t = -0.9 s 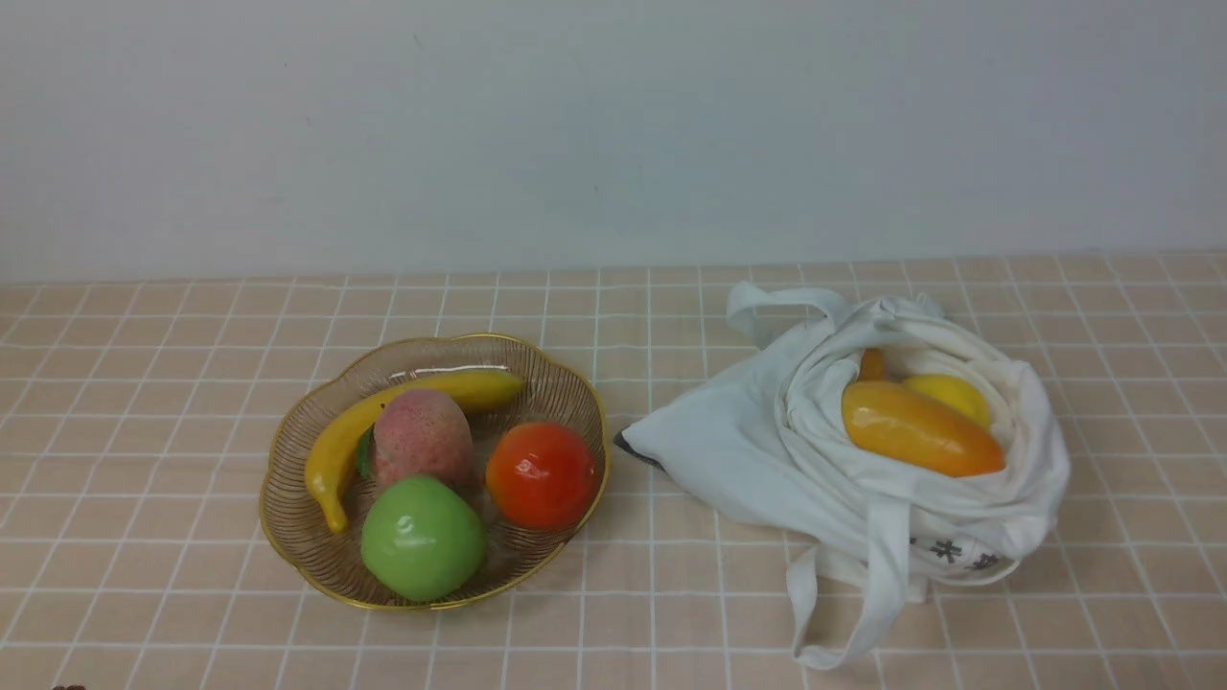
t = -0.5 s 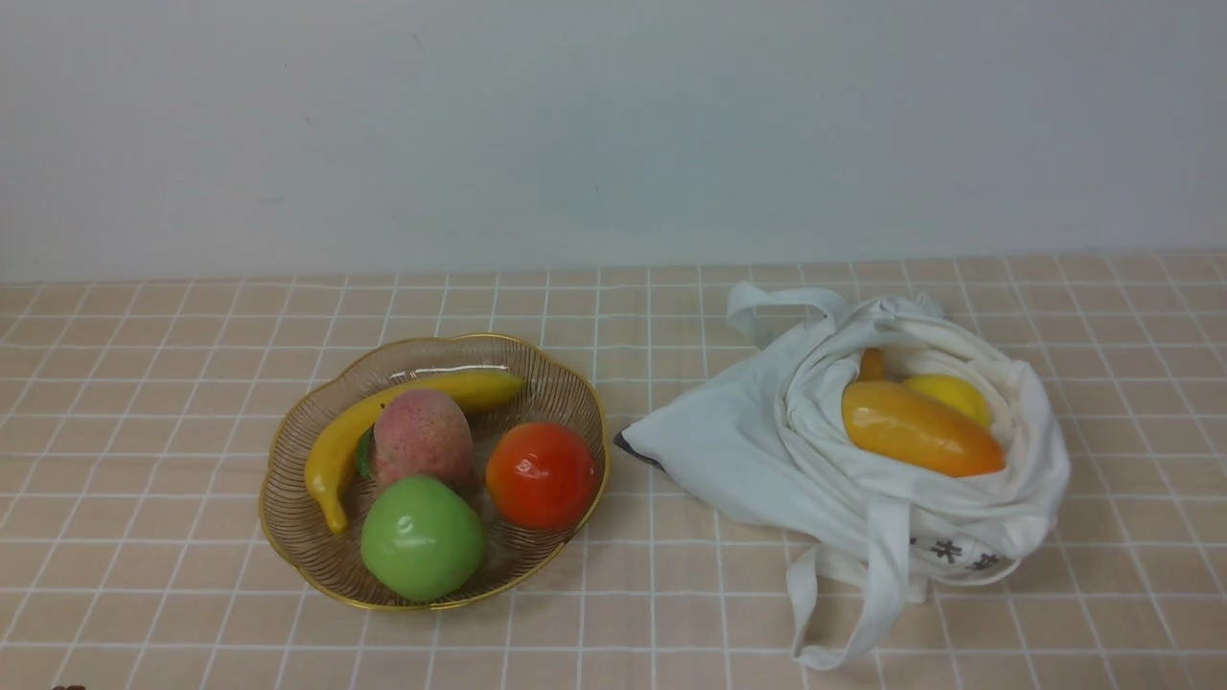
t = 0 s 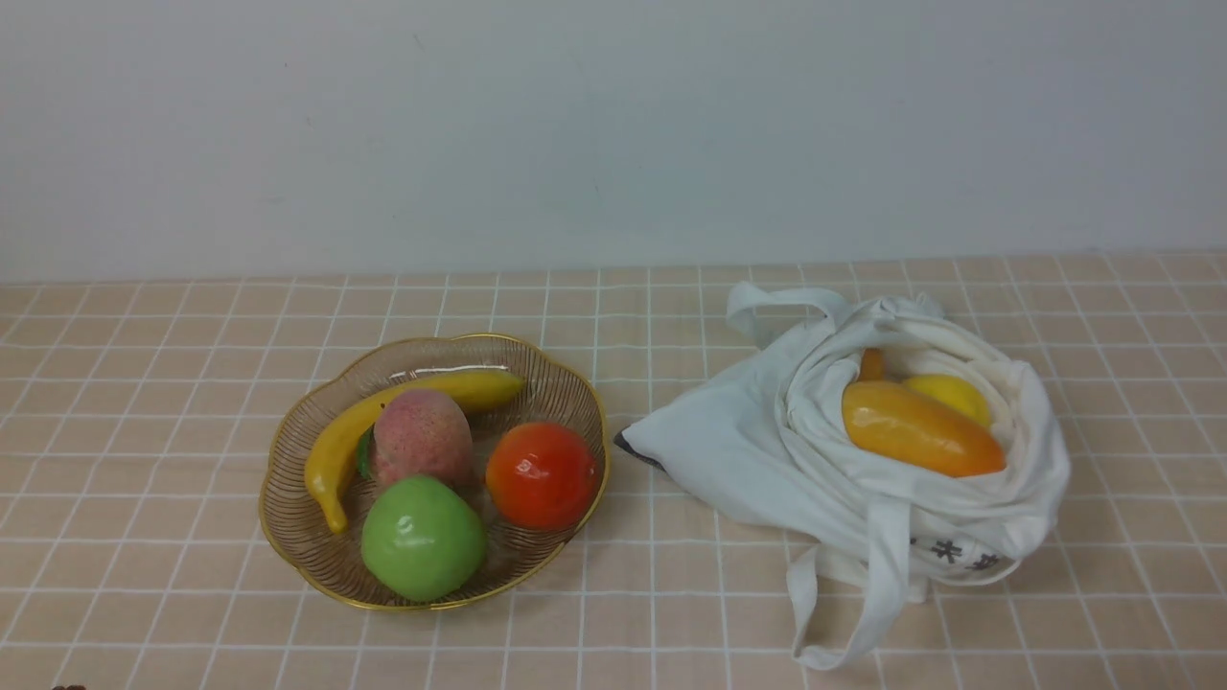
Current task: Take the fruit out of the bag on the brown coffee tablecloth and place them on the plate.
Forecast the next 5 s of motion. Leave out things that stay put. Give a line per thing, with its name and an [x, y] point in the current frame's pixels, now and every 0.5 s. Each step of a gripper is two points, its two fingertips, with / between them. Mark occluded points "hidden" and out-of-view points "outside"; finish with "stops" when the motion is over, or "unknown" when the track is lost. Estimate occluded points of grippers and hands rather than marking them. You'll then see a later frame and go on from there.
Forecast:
orange-yellow mango: [922, 427] [922, 427] [922, 427] [922, 427] [922, 427] [925, 427] [955, 418] [844, 386] [628, 344] [486, 321] [494, 373]
robot's right gripper: outside outside outside [1130, 304]/[1130, 304] [923, 382]/[950, 362] [876, 441]/[934, 388] [915, 427]/[963, 391] [966, 304]/[1033, 277] [718, 175]/[781, 145] [447, 340]/[509, 300] [455, 362]/[514, 315]

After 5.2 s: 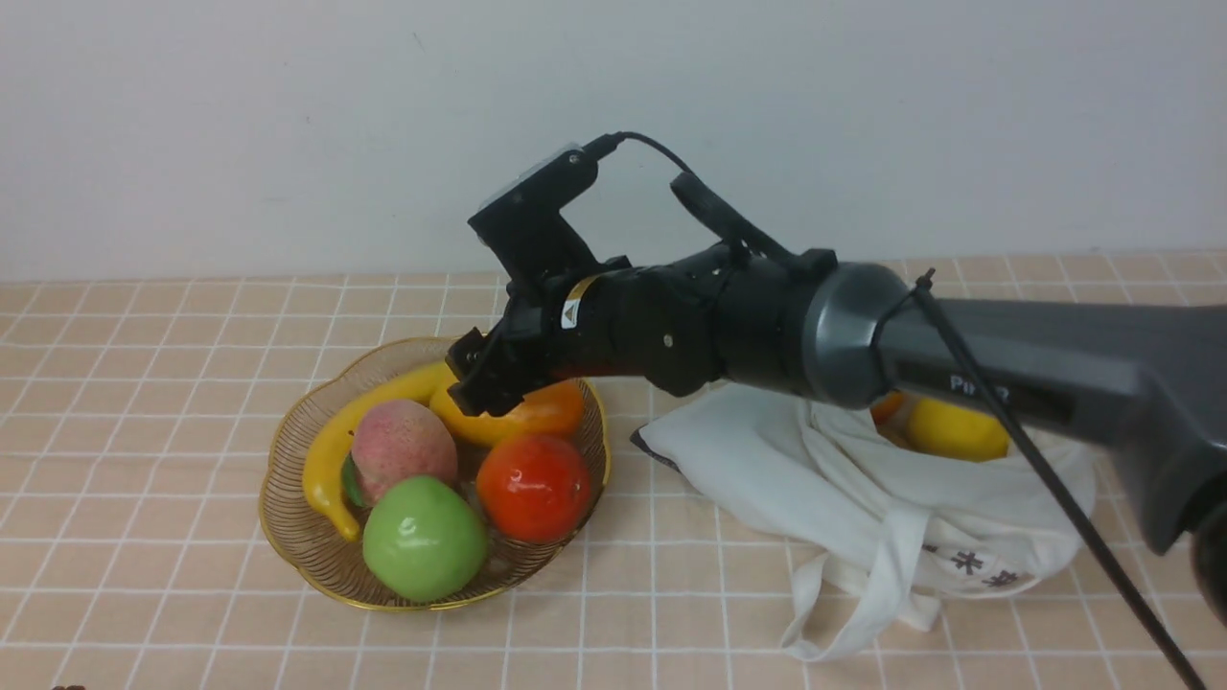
robot's right gripper: [461, 361]/[521, 311] [600, 208]/[644, 181] outside outside outside outside outside outside stops

